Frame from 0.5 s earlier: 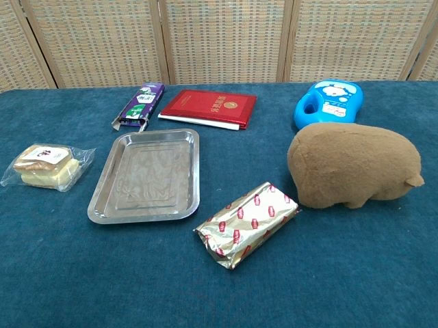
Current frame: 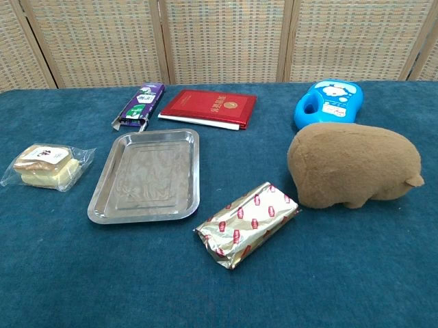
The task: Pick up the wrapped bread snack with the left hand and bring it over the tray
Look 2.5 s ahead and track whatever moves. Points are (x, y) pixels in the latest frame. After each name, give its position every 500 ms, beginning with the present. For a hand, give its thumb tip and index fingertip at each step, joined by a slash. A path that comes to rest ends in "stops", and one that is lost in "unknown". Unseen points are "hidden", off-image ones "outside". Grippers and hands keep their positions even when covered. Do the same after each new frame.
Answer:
wrapped bread snack: (47, 167) (47, 167) (46, 169) (48, 130) (117, 132) (140, 162)
left robot hand: outside (10, 178)/(47, 111) (55, 180)/(72, 152) (60, 137)/(68, 107) (126, 135)/(134, 104) (140, 157)/(160, 122)

